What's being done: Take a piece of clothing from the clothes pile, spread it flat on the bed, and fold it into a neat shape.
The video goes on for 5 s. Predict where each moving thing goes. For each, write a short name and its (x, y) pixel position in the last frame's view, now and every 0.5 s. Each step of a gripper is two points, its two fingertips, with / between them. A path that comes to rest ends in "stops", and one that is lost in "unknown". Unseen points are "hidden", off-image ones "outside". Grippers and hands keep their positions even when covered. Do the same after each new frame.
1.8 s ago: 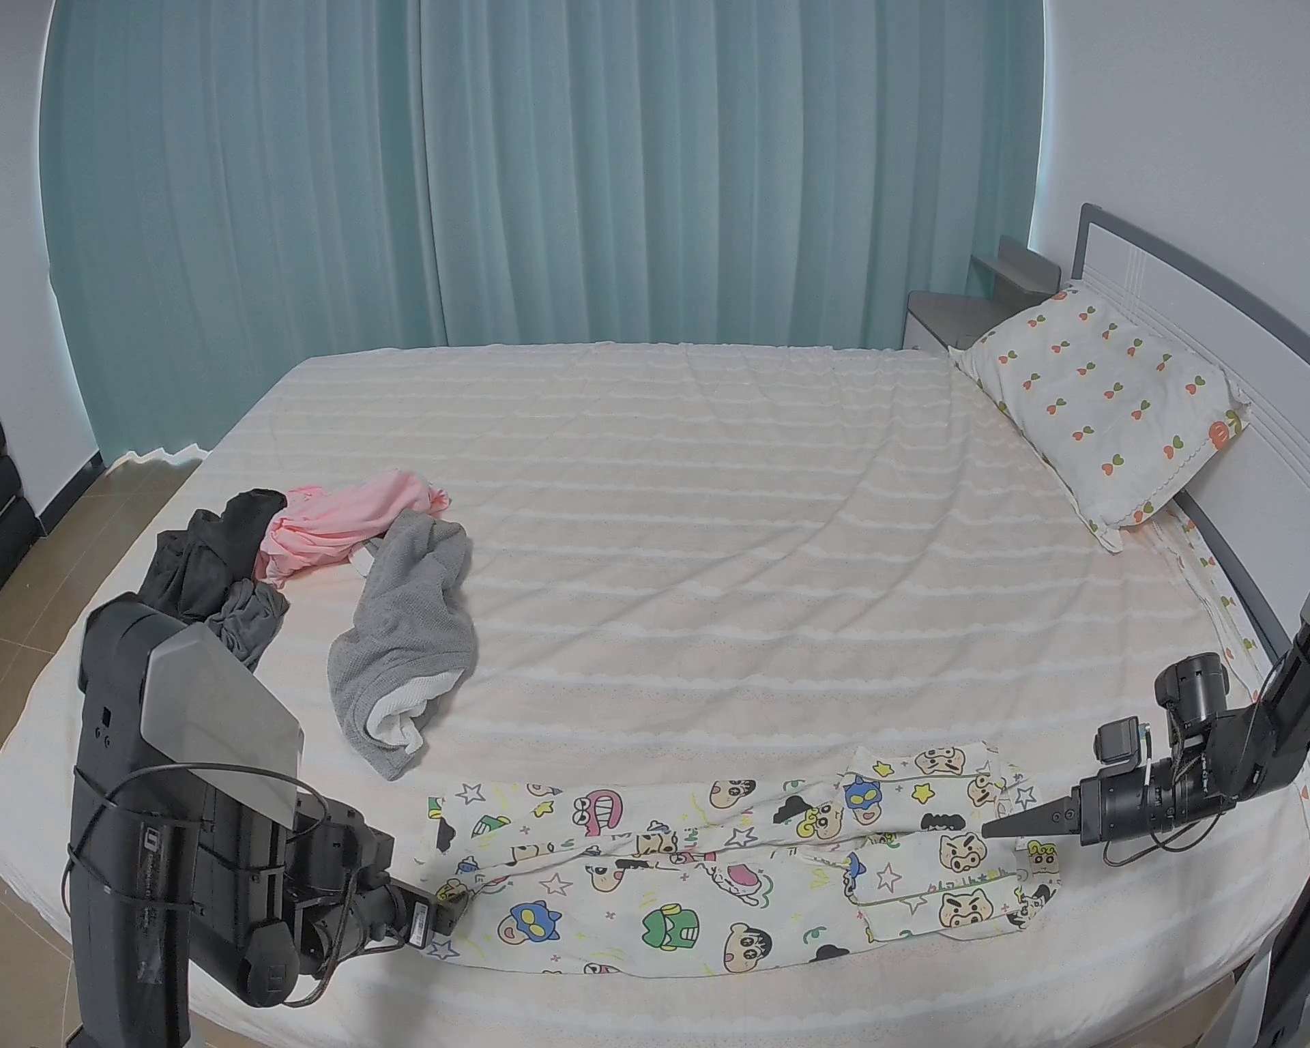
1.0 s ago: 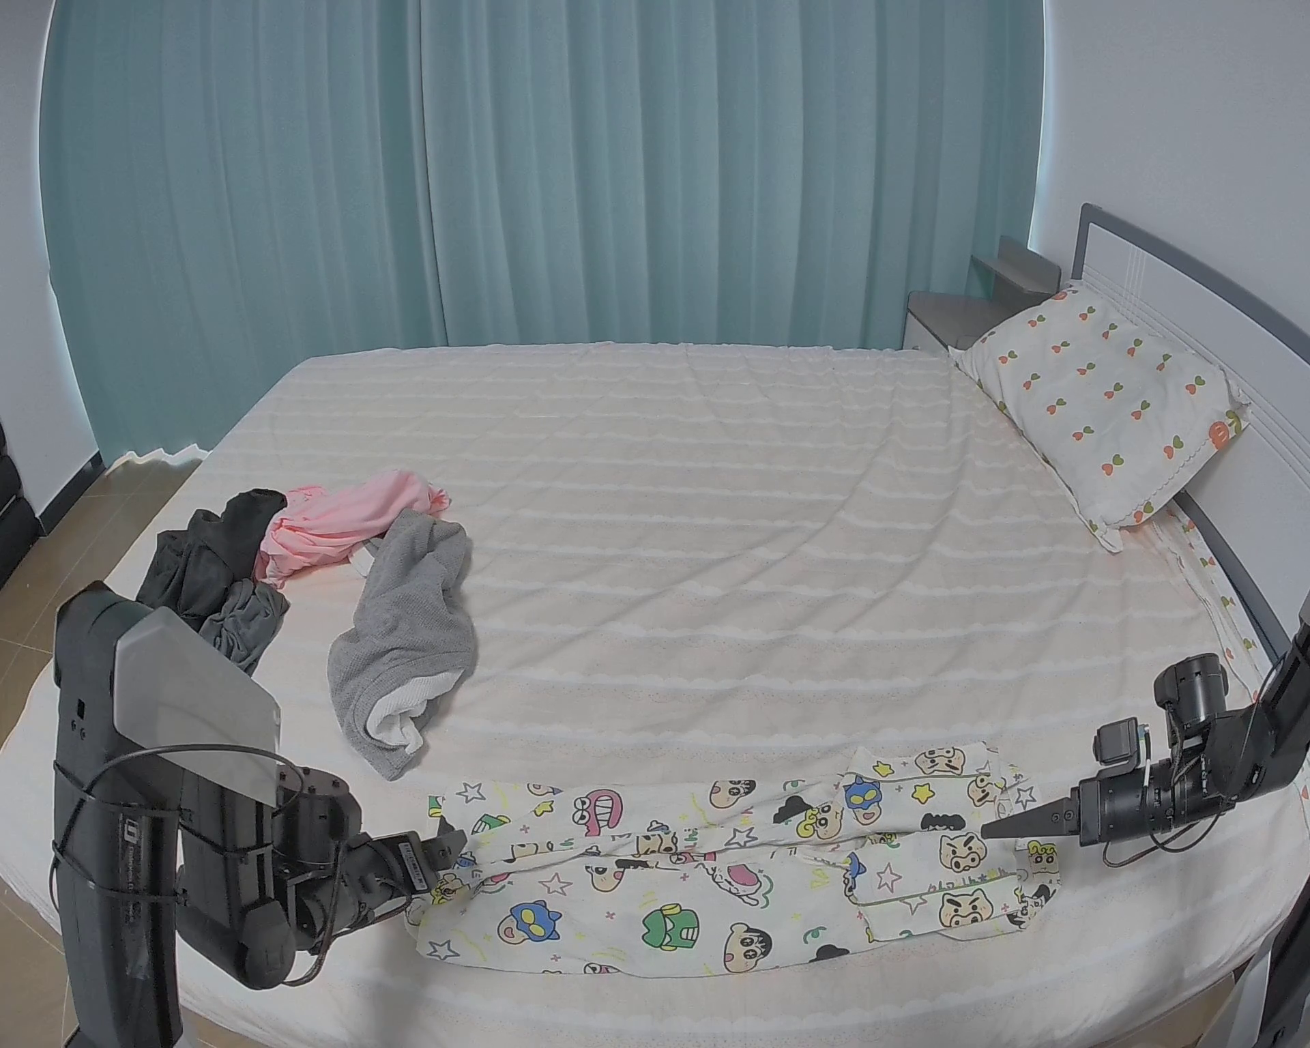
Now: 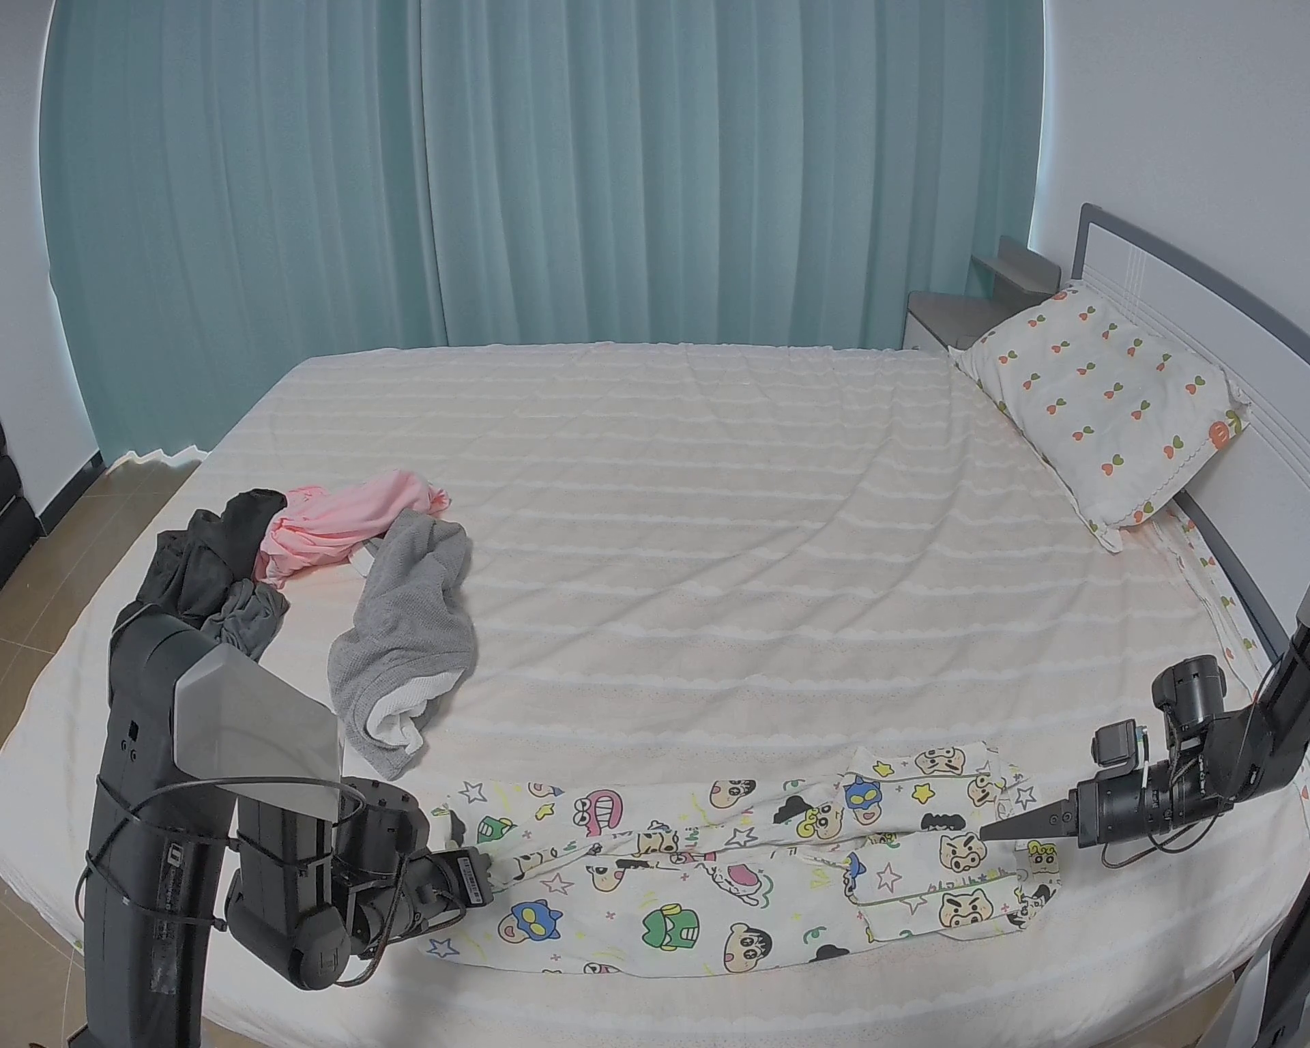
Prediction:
white cartoon-print garment: (737, 868) (716, 865) (696, 862) (606, 851) (508, 839) (536, 843) (604, 835) (640, 843) (643, 851) (639, 825) (640, 806)
robot's left gripper: (466, 860)/(480, 858) (446, 856)/(452, 855) (377, 811)/(382, 809) (270, 755)/(274, 752) (193, 705)/(196, 702) (359, 692)/(365, 689) (626, 703)/(634, 701) (644, 729)/(738, 701) (557, 718)/(674, 684) (437, 777)/(534, 725) (419, 787)/(504, 733)

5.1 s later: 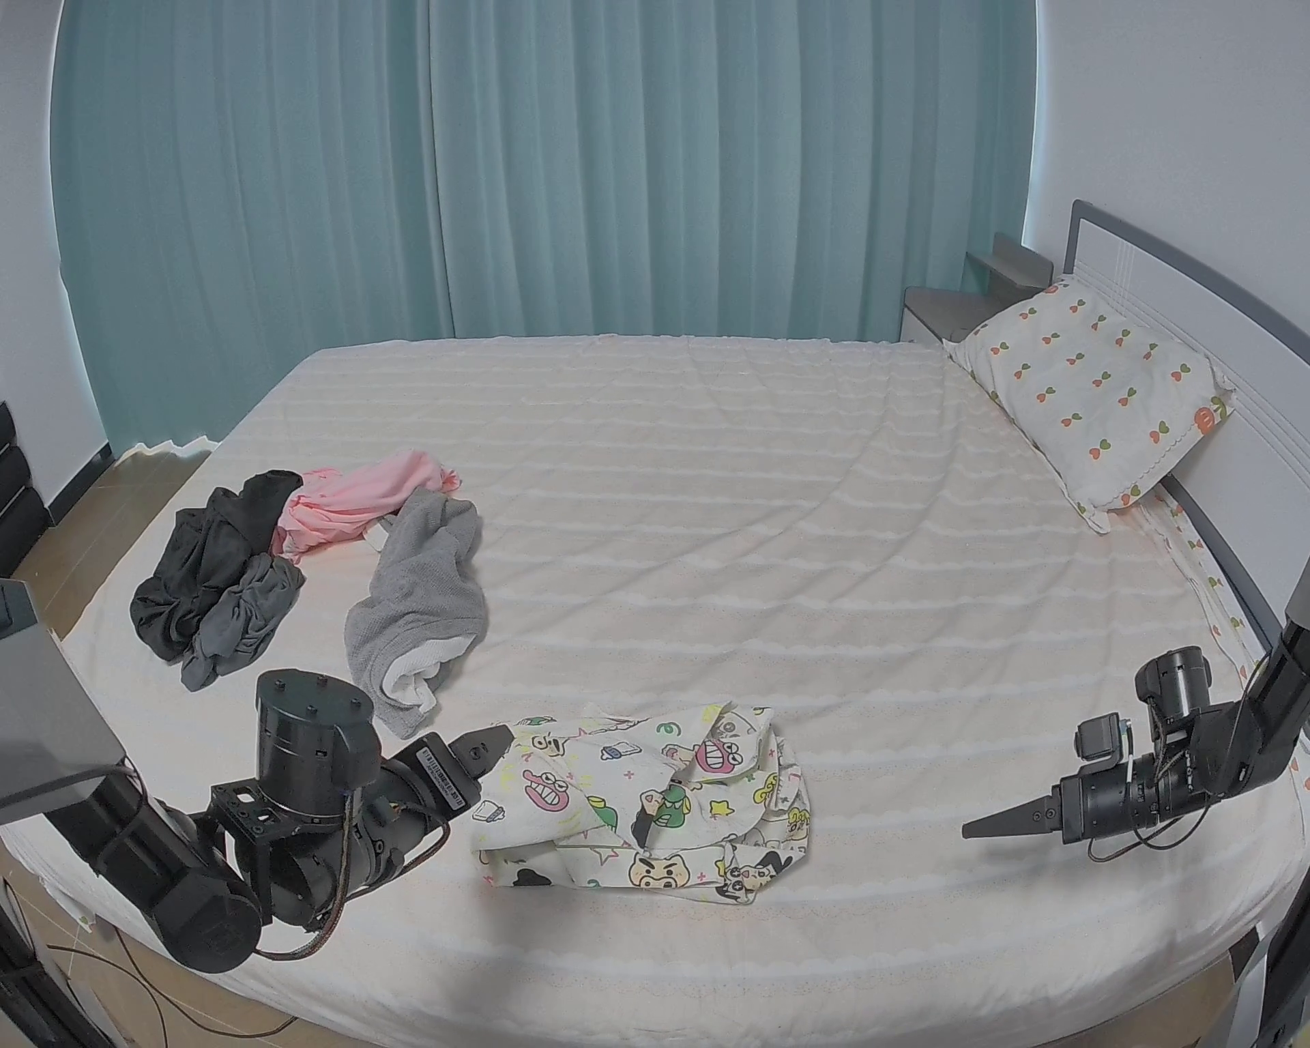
white cartoon-print garment: (641, 802) (688, 800) (776, 798) (788, 804) stops
robot's left gripper: (417, 790)/(501, 736) (414, 790)/(496, 733) (414, 795)/(494, 738) (457, 838)/(533, 778) (490, 866)/(570, 811) (511, 876)/(591, 826) (507, 883)/(587, 834) stops
robot's right gripper: (960, 828)/(989, 827) (867, 795)/(905, 800) (770, 776)/(831, 785) (782, 807)/(846, 817) (757, 812)/(824, 820) (767, 814)/(799, 816) (827, 829)/(830, 829) (898, 851)/(901, 850) (929, 851)/(931, 851) (858, 748)/(917, 756) (824, 736)/(883, 750)

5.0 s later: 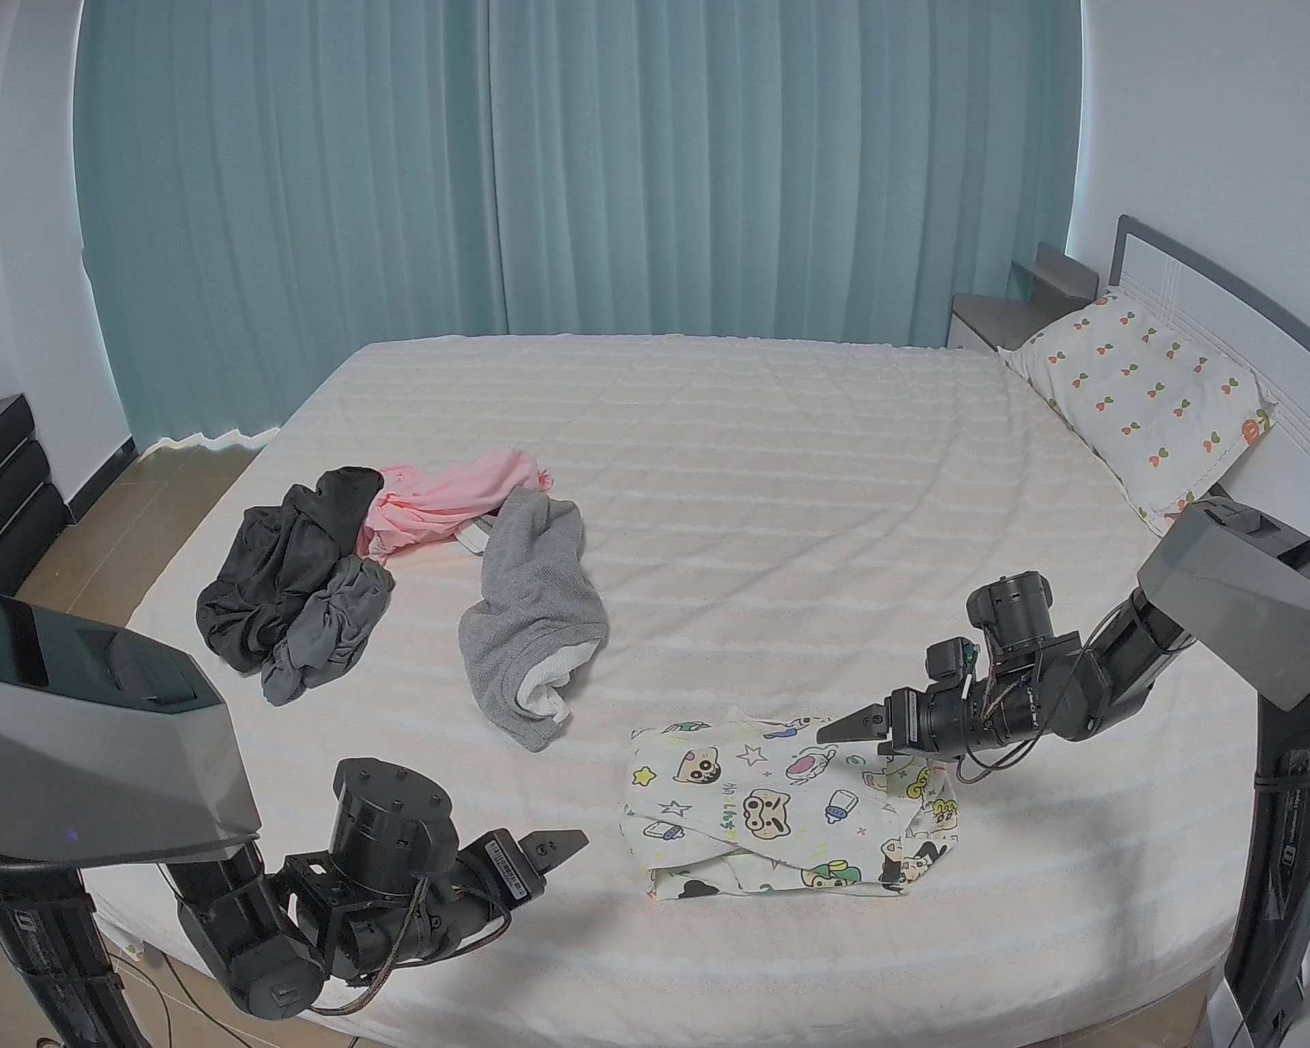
robot's right gripper: (824, 736)/(883, 750) (836, 736)/(894, 752) (845, 748)/(866, 756) (879, 729)/(881, 730) (895, 685)/(897, 686) (911, 664)/(913, 665) (895, 666)/(942, 700) (883, 766)/(933, 782) (833, 788)/(889, 797) (828, 802)/(885, 807) (856, 813)/(859, 813)

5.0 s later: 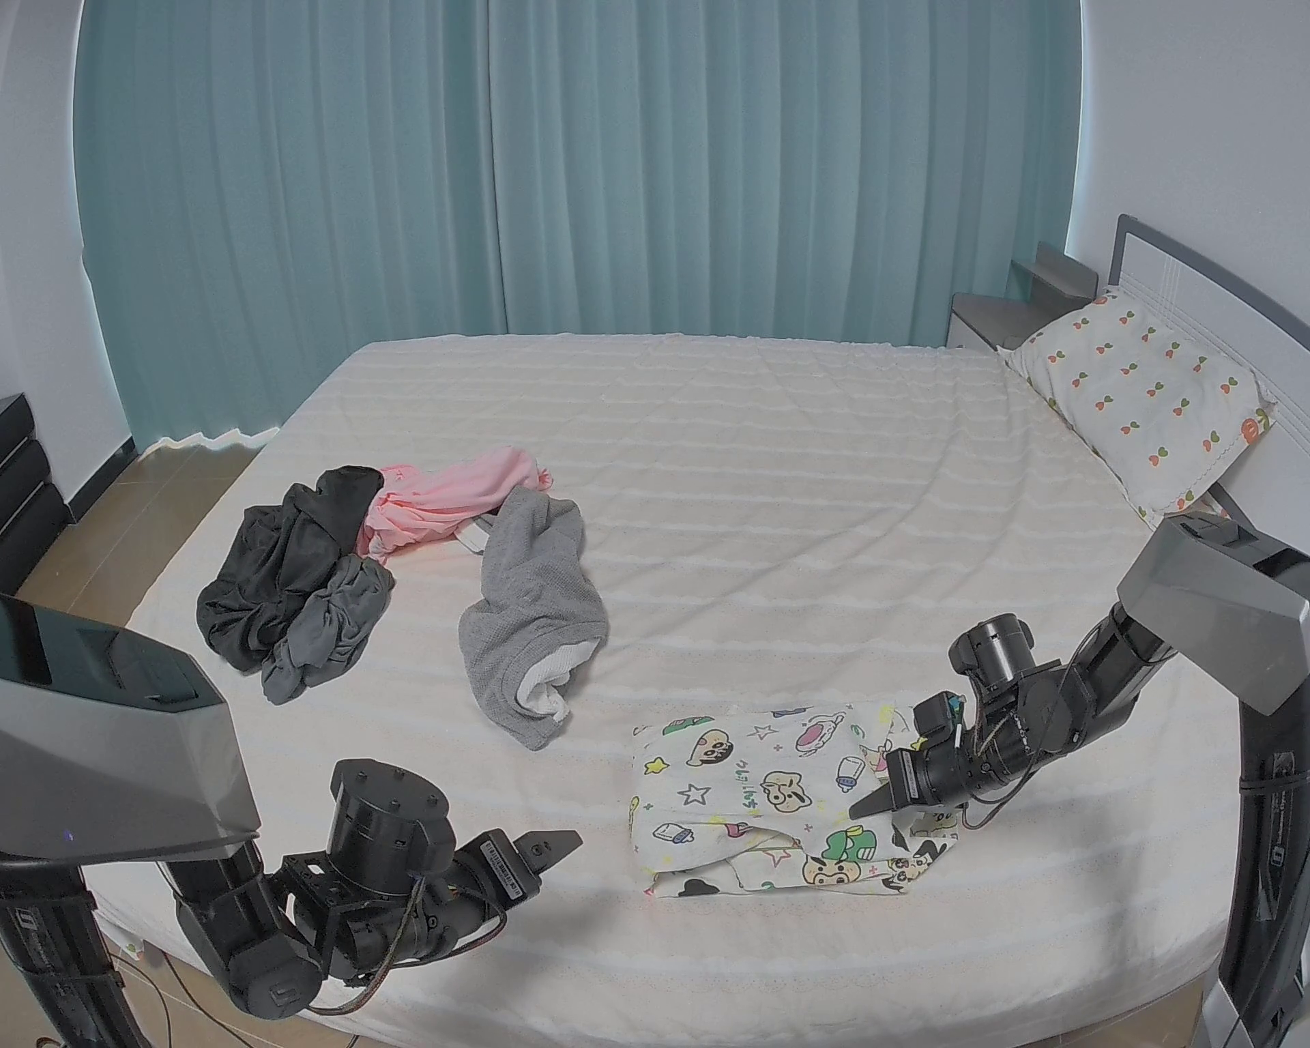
robot's left gripper: (493, 888)/(572, 839) (494, 890)/(575, 841) (495, 889)/(575, 841) (495, 890)/(575, 841) (494, 890)/(575, 842) (494, 890)/(575, 842) (495, 890)/(575, 842) (494, 890)/(574, 841) (495, 888)/(575, 839) (547, 807)/(631, 760) (600, 791)/(690, 771)
robot's right gripper: (856, 813)/(859, 813) (899, 802)/(901, 802) (918, 800)/(921, 800) (931, 807)/(934, 808) (924, 834)/(928, 833) (908, 798)/(969, 792) (801, 726)/(867, 736) (782, 730)/(851, 744) (836, 704)/(902, 723) (904, 738)/(968, 755) (894, 784)/(960, 795)

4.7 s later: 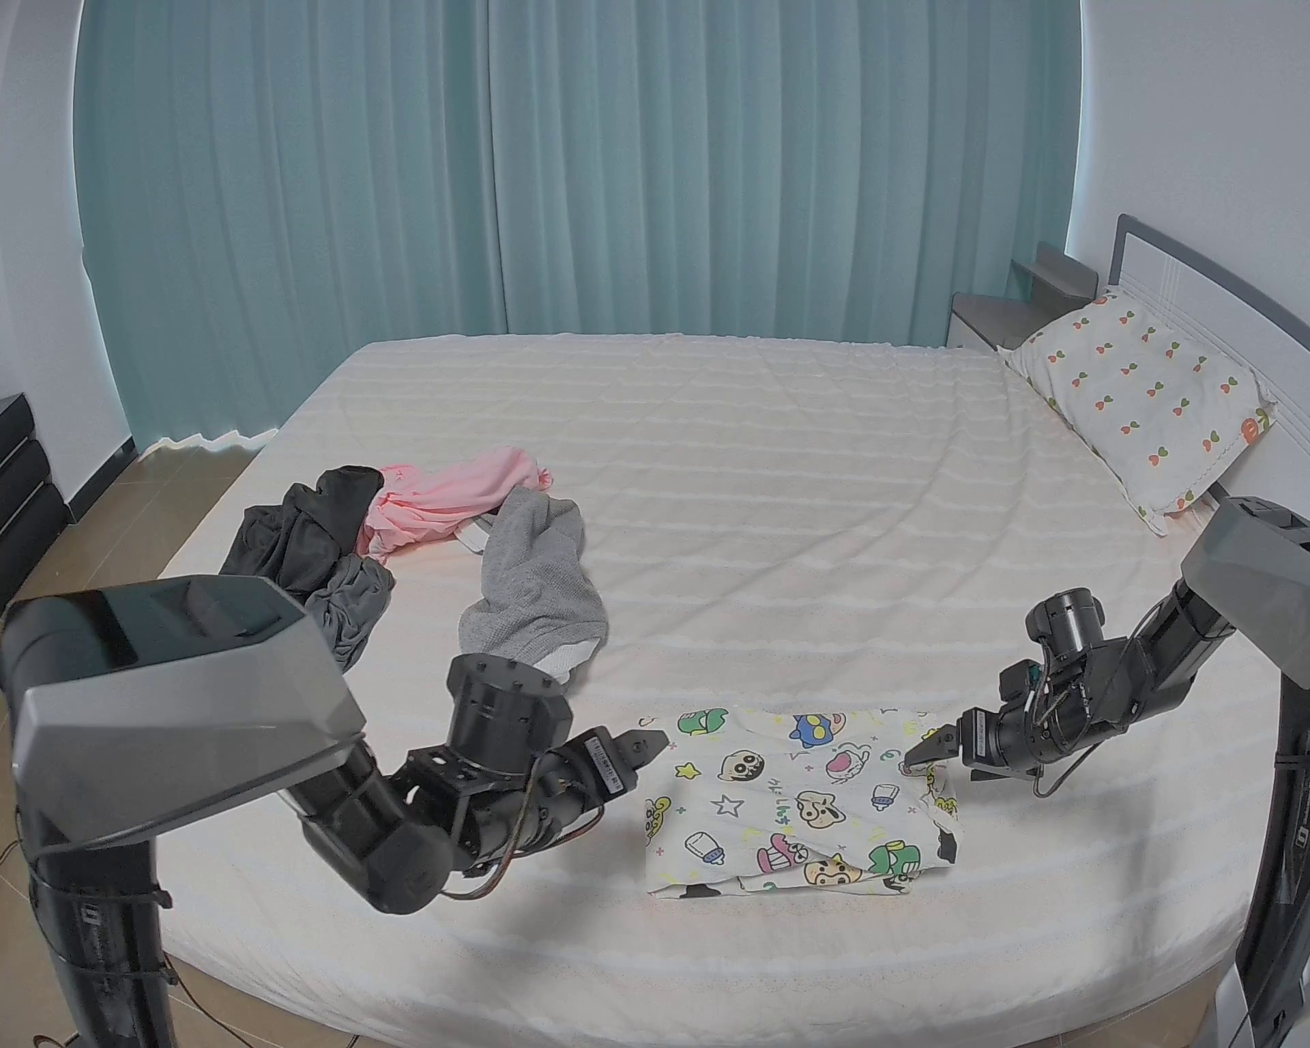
white cartoon-print garment: (798, 802) (798, 802) (798, 802) (796, 802) (786, 809) (785, 809) (781, 810) (769, 818) (759, 826) (757, 836) (757, 842)
robot's left gripper: (580, 784)/(666, 741) (612, 785)/(701, 766) (642, 774)/(728, 754) (674, 773)/(688, 770) (652, 790)/(659, 788) (647, 779)/(654, 778) (639, 773)/(646, 772) (624, 786)/(631, 785) (616, 794)/(622, 792) (590, 807)/(628, 797) (532, 844)/(626, 831)
robot's right gripper: (907, 767)/(972, 781) (881, 784)/(948, 792) (852, 795)/(923, 804) (865, 799)/(871, 800) (858, 799)/(864, 800) (857, 793)/(862, 794) (854, 791)/(860, 792) (839, 802)/(844, 803) (827, 809)/(833, 810) (825, 814)/(845, 816) (844, 847)/(925, 832)

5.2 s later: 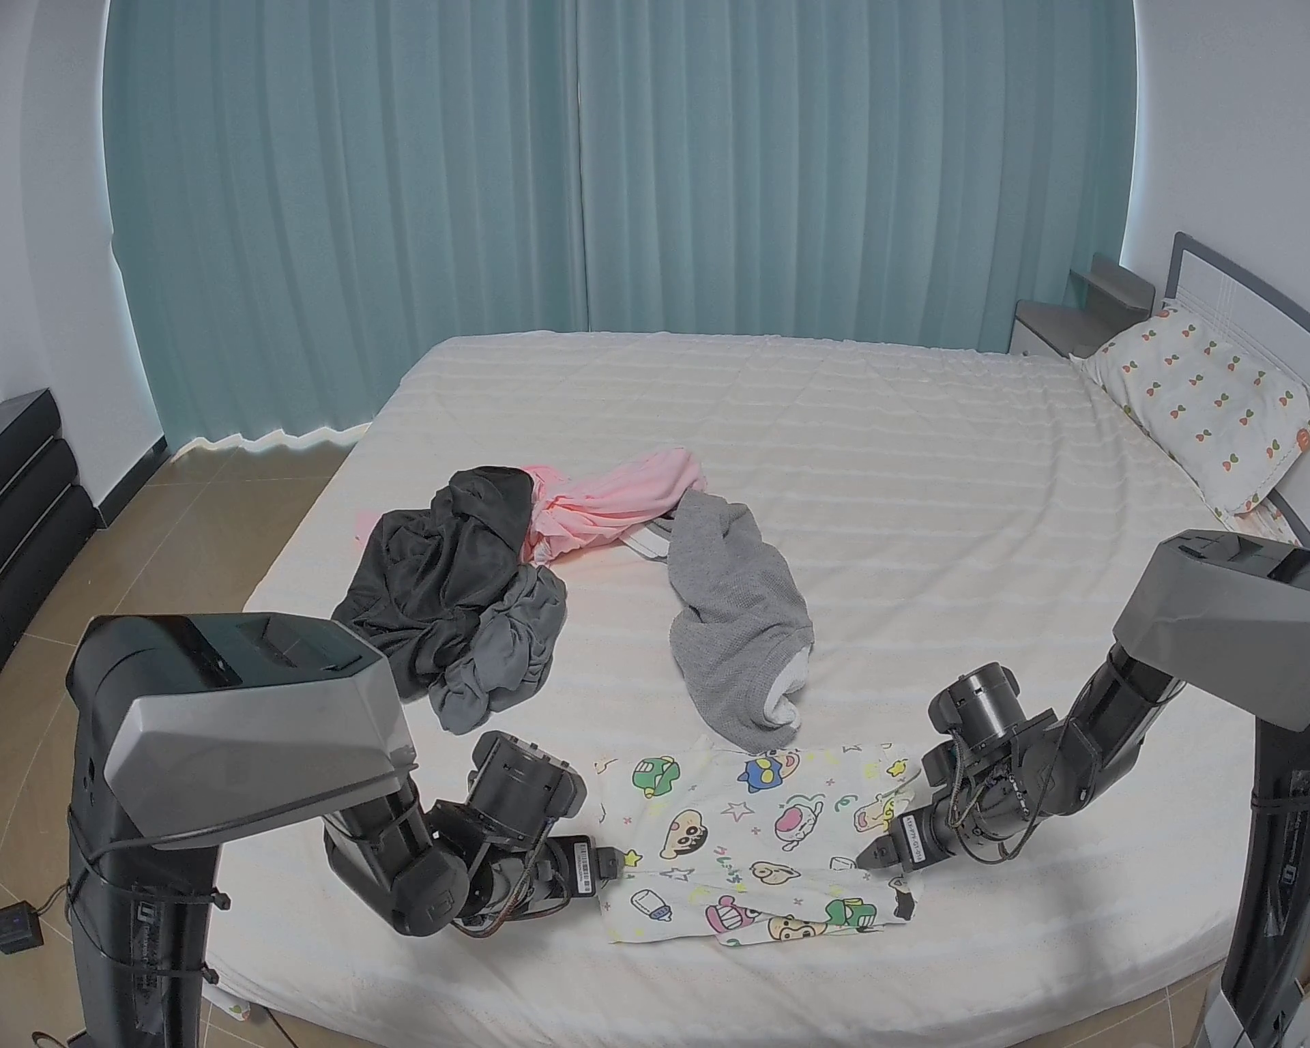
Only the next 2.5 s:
robot's left gripper: (515, 865)/(611, 861) (498, 843)/(595, 825) (409, 717)/(519, 668) (115, 645)/(200, 580) outside outside/(32, 837)
robot's right gripper: (870, 860)/(950, 833) (894, 829)/(976, 807) (964, 707)/(1051, 700) (1194, 698)/(1261, 692) (1258, 844)/outside (1225, 888)/(1297, 839)

